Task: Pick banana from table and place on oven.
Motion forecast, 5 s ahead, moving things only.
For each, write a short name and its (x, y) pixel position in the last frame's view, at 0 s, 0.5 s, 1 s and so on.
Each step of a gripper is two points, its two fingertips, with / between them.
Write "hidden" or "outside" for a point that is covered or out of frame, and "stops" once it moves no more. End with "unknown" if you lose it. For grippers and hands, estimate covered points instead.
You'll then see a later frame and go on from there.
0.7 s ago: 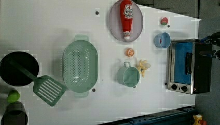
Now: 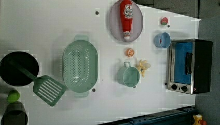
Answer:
peeled toy banana: (143, 67) (143, 67) (143, 67) (143, 67) (143, 67) (151, 65) (176, 67) (203, 67) (217, 68) (213, 71) (205, 72)
black robot gripper: outside (177, 57)/(185, 71) (159, 58)/(167, 70) (142, 61)/(150, 71) (136, 64)/(143, 71) (147, 63)/(152, 67) (170, 63)/(176, 66) (183, 63)/(189, 66) outside (210, 68)/(216, 72) (207, 65)/(215, 72)

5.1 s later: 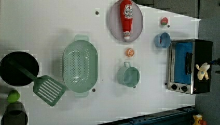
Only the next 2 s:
black robot gripper: (207, 63)/(216, 72) (212, 60)/(218, 71) (212, 55)/(218, 67) (202, 55)/(212, 69) (196, 60)/(207, 74)

